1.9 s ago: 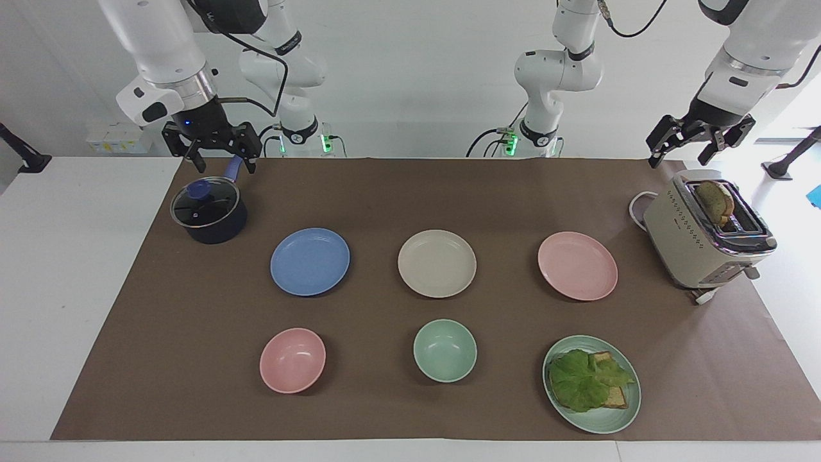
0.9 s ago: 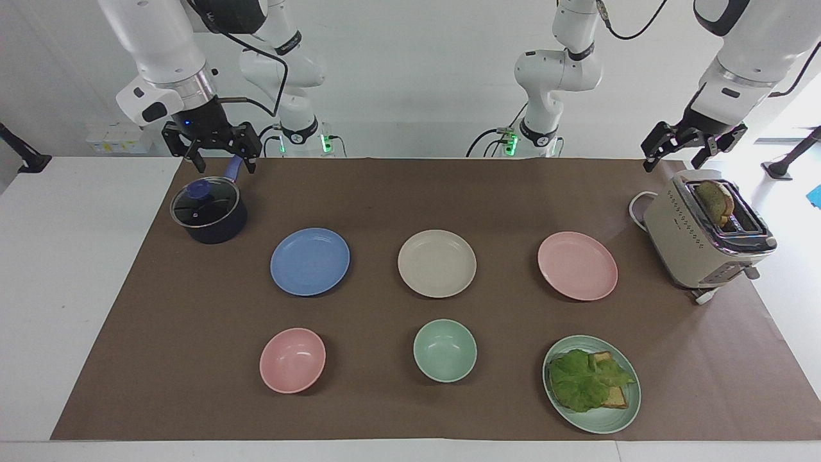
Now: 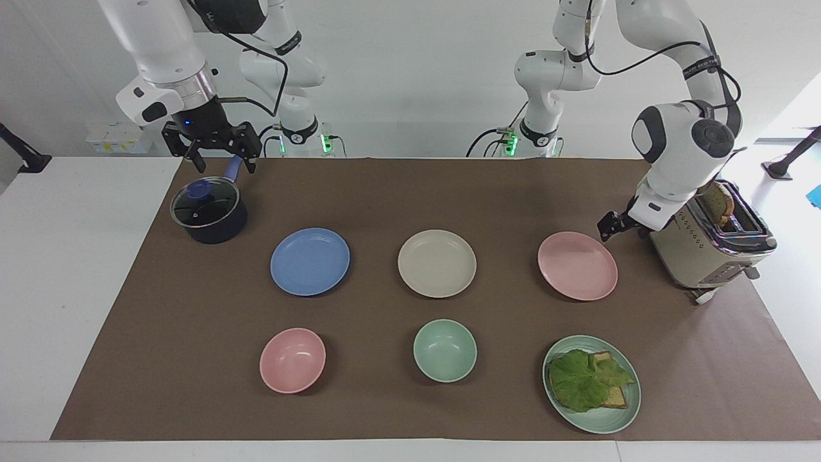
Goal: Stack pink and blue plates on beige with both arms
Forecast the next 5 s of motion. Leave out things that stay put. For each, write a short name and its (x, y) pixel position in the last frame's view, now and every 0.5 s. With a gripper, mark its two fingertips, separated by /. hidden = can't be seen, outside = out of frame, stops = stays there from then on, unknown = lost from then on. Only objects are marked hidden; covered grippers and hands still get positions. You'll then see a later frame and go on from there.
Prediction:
pink plate: (577, 266) (577, 266) (577, 266) (566, 255) (522, 241) (458, 238) (440, 247) (436, 260) stops
robot's left gripper: (602, 245)/(636, 241) (598, 256)/(628, 249) (601, 256)/(612, 253) (604, 244)/(606, 243) (544, 228)/(545, 228) (483, 227)/(484, 227) (470, 242)/(477, 242) (490, 239)/(522, 238) (603, 187)/(646, 187) (625, 170)/(669, 168) (625, 170)/(670, 169)
robot's right gripper: (204, 168)/(251, 169) (204, 168)/(251, 169) (204, 168)/(250, 169) (204, 168)/(250, 169) (204, 168)/(250, 169) (204, 168)/(250, 169) (204, 169)/(250, 169) (203, 170)/(249, 170) (209, 192)/(254, 193) (233, 240)/(272, 240) (251, 262)/(286, 262)

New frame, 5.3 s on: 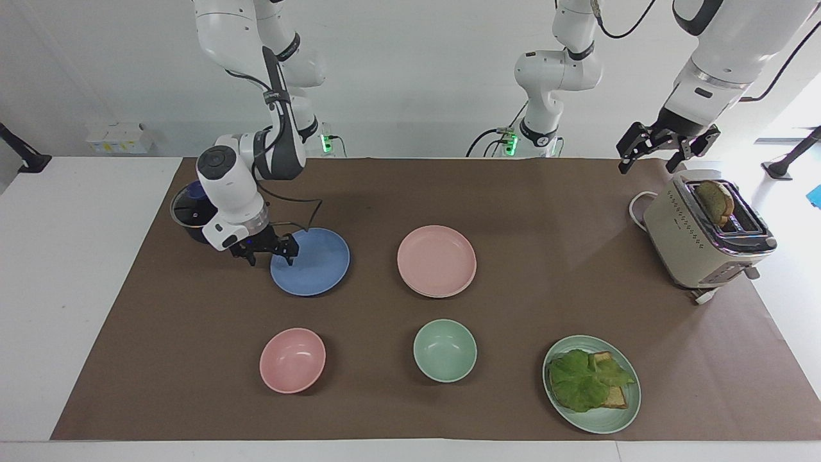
blue plate: (310, 261) (313, 261) (323, 259) (333, 257) (400, 244) (428, 247) (435, 252) (436, 257) stops
robot's right gripper: (256, 263)/(289, 263) (273, 267)/(281, 267) (278, 266)/(279, 266) (306, 251)/(308, 251) (361, 242)/(362, 242) (388, 244)/(390, 244) (397, 247)/(398, 247) (396, 250)/(400, 250) (383, 249)/(414, 251) (303, 239)/(341, 243) (231, 190)/(273, 194)

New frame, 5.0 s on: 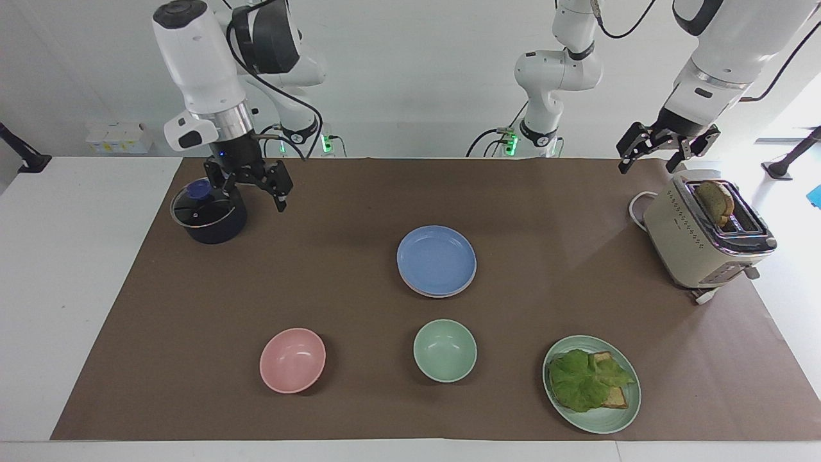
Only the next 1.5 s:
robot's right gripper: (232, 192)/(274, 196) (199, 161)/(246, 167) stops

